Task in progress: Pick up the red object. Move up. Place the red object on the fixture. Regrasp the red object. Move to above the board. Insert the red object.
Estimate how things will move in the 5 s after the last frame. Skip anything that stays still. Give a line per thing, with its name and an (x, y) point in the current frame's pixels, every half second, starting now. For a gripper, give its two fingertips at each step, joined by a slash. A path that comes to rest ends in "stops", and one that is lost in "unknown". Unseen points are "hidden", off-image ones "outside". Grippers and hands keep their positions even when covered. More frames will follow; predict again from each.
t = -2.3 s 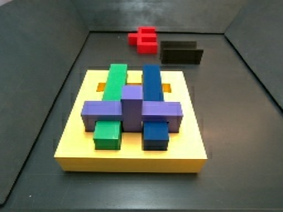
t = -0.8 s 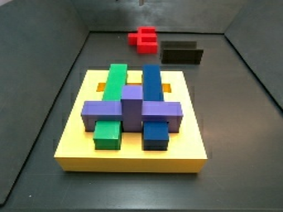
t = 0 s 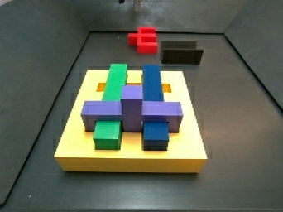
two-finger robot gripper: (138, 12)/(122, 4) (134, 12)/(124, 3) (131, 12)/(127, 3) (127, 12)/(129, 3) (126, 15)/(131, 5) (131, 27)/(133, 17) (131, 39)/(132, 28) (131, 46)/(132, 34) (133, 46)/(133, 37) stops

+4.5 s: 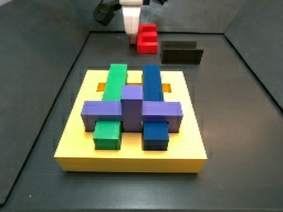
red three-pronged block: (145, 39) (144, 39) (143, 39) (144, 33) (148, 24) (157, 21) (166, 19) (171, 19) (175, 18) (178, 18) (181, 19)
two-finger robot gripper: (133, 44)/(134, 39) (132, 44)/(133, 39) (132, 43)/(132, 38) (132, 37)/(132, 33) (135, 29)/(134, 24) (144, 25)/(141, 21) (153, 24)/(147, 20) (160, 24)/(153, 21) (169, 23)/(159, 21) (178, 23)/(164, 22) (185, 23)/(171, 23)

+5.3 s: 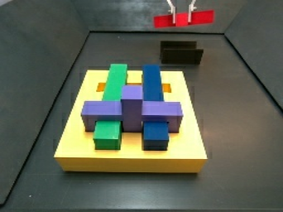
red three-pronged block: (183, 19) (182, 19) (181, 19) (178, 25) (180, 27) (183, 27) (182, 29) (181, 31) (182, 35) (183, 39) (183, 42)
two-finger robot gripper: (189, 23)/(174, 23) (189, 20)/(174, 21) (189, 18)/(173, 19) (187, 21)/(172, 22) (191, 24)/(175, 24) (194, 25)/(178, 25) (193, 27)/(178, 27) (192, 30)/(177, 30) (193, 34)/(179, 34) (195, 38)/(178, 38) (197, 41)/(174, 41)

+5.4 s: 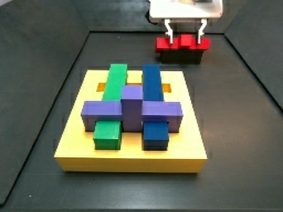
two-finger robot gripper: (199, 44)/(171, 44) (202, 44)/(173, 44) (205, 41)/(174, 40) (206, 36)/(176, 34) (205, 32)/(176, 31) (205, 31)/(177, 30) (206, 29)/(175, 29) (203, 34)/(172, 34) (199, 40)/(170, 40) (198, 43)/(169, 43) (197, 44)/(169, 44)

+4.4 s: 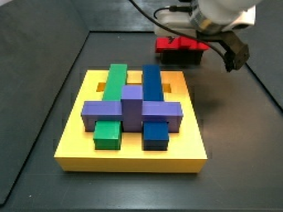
red three-pronged block: (183, 44) (183, 44) (183, 44) (183, 44) (183, 44) (183, 44) (183, 43) (183, 42) (185, 36) (191, 12) hidden
two-finger robot gripper: (198, 43)/(169, 43) (197, 44)/(169, 44) (196, 44)/(168, 44) (194, 44)/(171, 44) (191, 44)/(174, 44) (190, 43)/(177, 43) (191, 43)/(177, 43) (191, 42)/(178, 42) (193, 35)/(179, 34) (201, 8)/(186, 8) outside

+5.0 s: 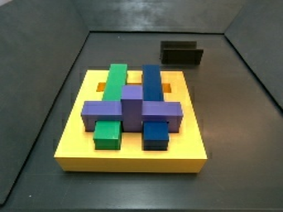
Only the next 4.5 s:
red three-pronged block: hidden hidden hidden hidden (132, 1) (129, 11) (127, 21) (135, 35) (136, 45) (136, 50)
two-finger robot gripper: outside outside outside outside outside outside (141, 11)/(115, 9) (147, 25)/(124, 24) (147, 36)/(124, 35) (147, 41)/(124, 41)

